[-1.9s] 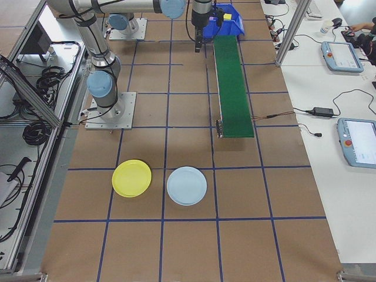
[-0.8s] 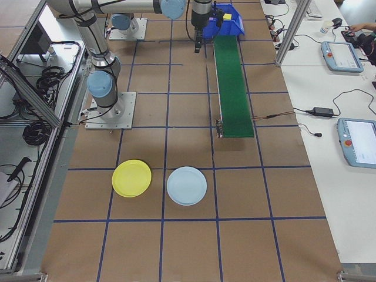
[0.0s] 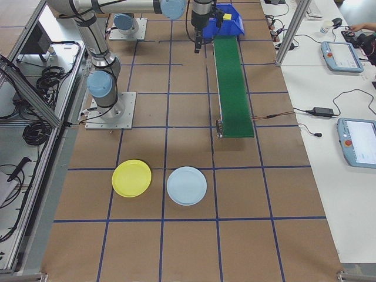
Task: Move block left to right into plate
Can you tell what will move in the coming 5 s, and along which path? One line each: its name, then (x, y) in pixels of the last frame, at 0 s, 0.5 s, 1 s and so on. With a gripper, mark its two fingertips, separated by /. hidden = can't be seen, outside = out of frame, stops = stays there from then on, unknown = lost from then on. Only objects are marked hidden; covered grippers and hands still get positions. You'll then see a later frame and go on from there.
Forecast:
purple cube: hidden hidden hidden hidden hidden hidden (218, 5) (222, 26) (225, 39) (226, 43) (228, 47)
robot's left gripper: (214, 9)/(213, 17) (213, 12)/(212, 20) (212, 14)/(211, 22) (211, 14)/(210, 22) (210, 21)/(210, 24) (215, 12)/(215, 15) outside/(218, 0) (222, 25)/(223, 29) (226, 31)/(228, 38) (230, 20)/(232, 28) outside/(233, 7)

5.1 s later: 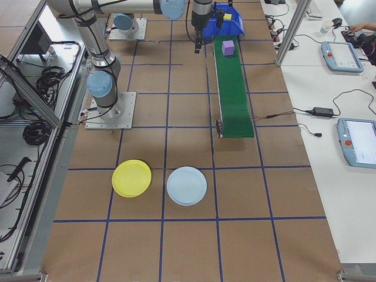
purple cube: (228, 48) (229, 52) (229, 55) (230, 57) hidden hidden hidden hidden hidden hidden hidden
yellow cube: (227, 18) hidden hidden hidden hidden (227, 14) (228, 14) (228, 20) (227, 29) (228, 38) (228, 46)
robot's left gripper: outside/(232, 7) (232, 7)/(230, 15) (234, 11)/(230, 19) (234, 13)/(230, 21) (230, 20)/(229, 22) (231, 12)/(230, 15) (233, 6)/(233, 9) (231, 23)/(232, 27) (229, 32)/(230, 38) (229, 21)/(230, 28) outside/(222, 1)
robot's right gripper: (197, 40)/(197, 53) (202, 44)/(202, 57) (209, 53)/(212, 66) (212, 68)/(219, 80) (219, 88)/(230, 100) (224, 103)/(238, 114) (226, 108)/(243, 116) (232, 111)/(251, 113) (233, 113)/(251, 110) (232, 111)/(250, 108) (231, 110)/(248, 107)

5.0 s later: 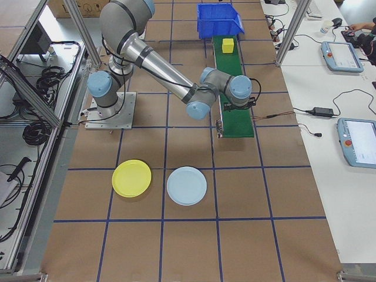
purple cube: hidden hidden hidden hidden (237, 107) (238, 112) (224, 135) (211, 159) (199, 172) (189, 177) (182, 180)
yellow cube: (228, 46) (228, 48) (229, 51) (229, 55) (230, 59) (231, 63) (231, 67) (232, 70) (232, 74) (233, 77) (233, 81)
robot's left gripper: outside/(222, 1) outside outside stops
robot's right gripper: (231, 110)/(248, 107) (232, 108)/(249, 104) (231, 106)/(248, 102) (231, 107)/(248, 104) (234, 109)/(244, 107) (238, 107)/(239, 107) (237, 111)/(239, 111) (220, 148)/(221, 148) (180, 172)/(197, 179) (182, 167)/(198, 176) (201, 141)/(218, 149)

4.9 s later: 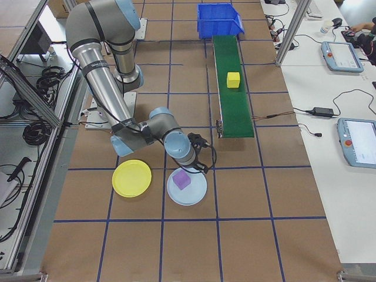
yellow cube: (233, 80) (234, 85) hidden hidden hidden hidden (236, 109) (227, 117) (201, 137) (175, 156) (157, 165)
robot's right gripper: (196, 148)/(213, 156) (216, 126)/(235, 129) (225, 117)/(243, 114) (230, 109)/(247, 105) (229, 106)/(246, 101) (229, 106)/(244, 102) (235, 109)/(236, 108) (235, 110)/(236, 109) (213, 133)/(215, 134) (172, 161)/(174, 162) (144, 167)/(149, 170)

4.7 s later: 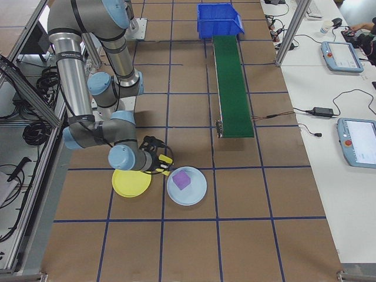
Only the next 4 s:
yellow cube: (164, 164) (152, 166) (143, 168) (142, 170) (140, 171) stops
robot's right gripper: (156, 167)/(157, 167) (141, 165)/(149, 170) (137, 162)/(151, 172) (137, 163)/(151, 173) (146, 161)/(159, 173) (183, 126)/(196, 138) (204, 76)/(215, 88) (206, 43)/(212, 53) (204, 30)/(206, 41)

